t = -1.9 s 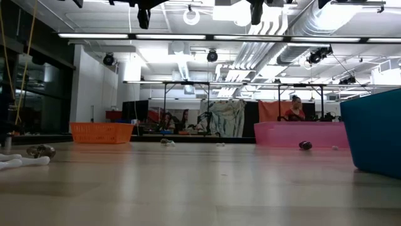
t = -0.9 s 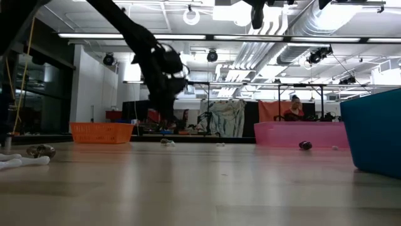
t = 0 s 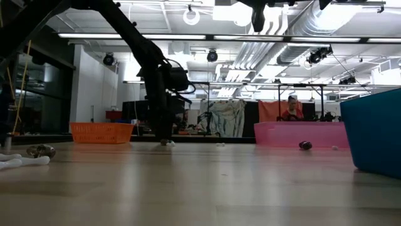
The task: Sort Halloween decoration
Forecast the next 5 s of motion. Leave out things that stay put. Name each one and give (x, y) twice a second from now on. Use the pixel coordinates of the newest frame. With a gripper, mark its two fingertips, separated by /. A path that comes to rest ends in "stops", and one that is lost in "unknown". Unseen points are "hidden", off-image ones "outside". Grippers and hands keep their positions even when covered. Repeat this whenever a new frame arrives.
green gem: (165, 142) (172, 120) (184, 83) (182, 38) (182, 24) (221, 85) (259, 146) (259, 146) (259, 146) (251, 127) (232, 78)
robot's left gripper: (163, 142)/(168, 142) (163, 143)/(163, 143) (187, 82)/(187, 82) (174, 20)/(174, 20) (172, 15)/(172, 15) (173, 19)/(173, 18) (172, 28)/(172, 28) (172, 30)/(172, 30) (172, 30)/(172, 30) (172, 31)/(172, 31) (171, 19)/(171, 19)
robot's right gripper: outside outside outside outside outside (203, 10)/(203, 14) (252, 90)/(258, 95) (251, 127)/(262, 131) (253, 142)/(265, 142) (258, 147)/(267, 147) (241, 111)/(241, 111)

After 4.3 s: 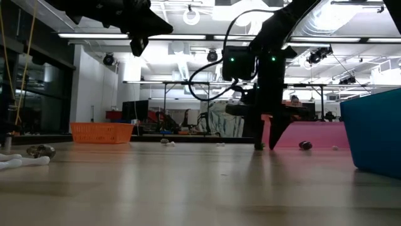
green gem: (259, 146) (240, 97) (221, 48) (206, 9) hidden hidden hidden hidden hidden hidden hidden
robot's left gripper: (172, 31)/(172, 31) (173, 30)/(173, 30) (170, 17)/(170, 17) stops
robot's right gripper: (258, 147)/(270, 147) (259, 143)/(261, 143) (212, 31)/(212, 31) (209, 14)/(209, 14) (268, 6)/(268, 8) outside outside outside outside (326, 93)/(340, 106) (296, 124)/(314, 129)

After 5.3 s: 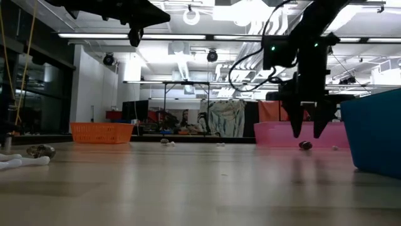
smoky gray gem: (306, 146) (306, 146) (305, 146) (305, 146) (303, 146) (303, 146) (294, 138) (274, 119) (254, 100) (221, 49) (202, 45)
robot's left gripper: (170, 19)/(170, 19) (168, 23)/(168, 23) (168, 23)/(168, 23) (168, 23)/(168, 23) (168, 23)/(168, 23) (168, 23)/(168, 23) (168, 23)/(168, 23) (168, 23)/(168, 23) (168, 23)/(168, 23) (169, 23)/(169, 23) outside
robot's right gripper: (297, 136)/(315, 136) (296, 149)/(314, 148) (301, 149)/(307, 149) (306, 149)/(310, 149) (289, 135)/(308, 136) (290, 146)/(311, 146) (293, 151)/(312, 151) (300, 152)/(306, 151) (292, 145)/(297, 145) (214, 46)/(216, 51) (204, 42)/(205, 47)

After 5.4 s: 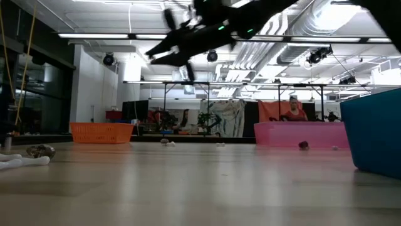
smoky gray gem: (151, 58) (126, 92) hidden hidden hidden hidden hidden hidden hidden hidden hidden
orange plastic basket: (101, 133) (101, 133) (101, 133) (101, 133) (101, 133) (101, 133) (102, 133) (105, 133) (113, 133) stops
robot's left gripper: outside outside outside outside outside (147, 83)/(147, 83) (122, 128)/(122, 128) (129, 127)/(129, 127) (135, 115)/(135, 115) (154, 33)/(154, 33) (159, 60)/(160, 58)
robot's right gripper: (149, 56)/(151, 60) (116, 86)/(118, 90) (121, 103)/(126, 110) (110, 82)/(118, 96) (186, 81)/(187, 81) (253, 65)/(253, 65) (263, 58)/(263, 58) (263, 58)/(263, 58) (262, 57)/(262, 57) (254, 43)/(254, 43) (254, 42)/(254, 42)

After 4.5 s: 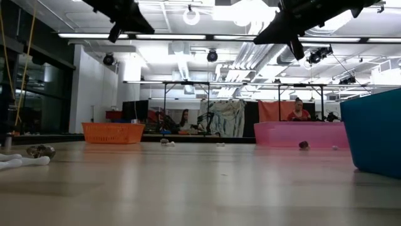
smoky gray gem: (164, 142) (164, 142) (164, 142) (164, 142) (164, 142) (145, 143) (113, 144) stops
robot's left gripper: (154, 33)/(154, 33) (159, 60)/(160, 58) (168, 111)/(176, 109) (162, 136)/(171, 136) (161, 144)/(170, 144) (162, 144)/(164, 144) (161, 143)/(161, 143) (164, 117)/(164, 117) (114, 124)/(119, 122) (115, 128)/(123, 122) (108, 139)/(117, 137)
robot's right gripper: (254, 43)/(254, 43) (254, 42)/(254, 42) (256, 46)/(256, 46) (260, 54)/(260, 54) (260, 54)/(260, 54) (260, 54)/(260, 54) (260, 55)/(260, 55) (261, 56)/(261, 56) (266, 63)/(266, 63) stops

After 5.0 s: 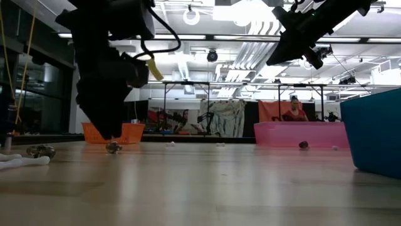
robot's left gripper: (108, 139)/(117, 137) (109, 155)/(117, 158) (112, 158)/(113, 158) (111, 158)/(113, 158) (118, 141)/(120, 140) (187, 24)/(188, 19) outside outside (149, 56)/(152, 54) (117, 118)/(120, 118) (114, 125)/(120, 125)
robot's right gripper: (268, 64)/(268, 64) (268, 65)/(268, 65) (268, 65)/(268, 65) (268, 65)/(268, 65) (268, 65)/(268, 65) (268, 65)/(268, 65) (247, 10)/(247, 10) outside outside (236, 1)/(236, 1) (236, 4)/(236, 4)

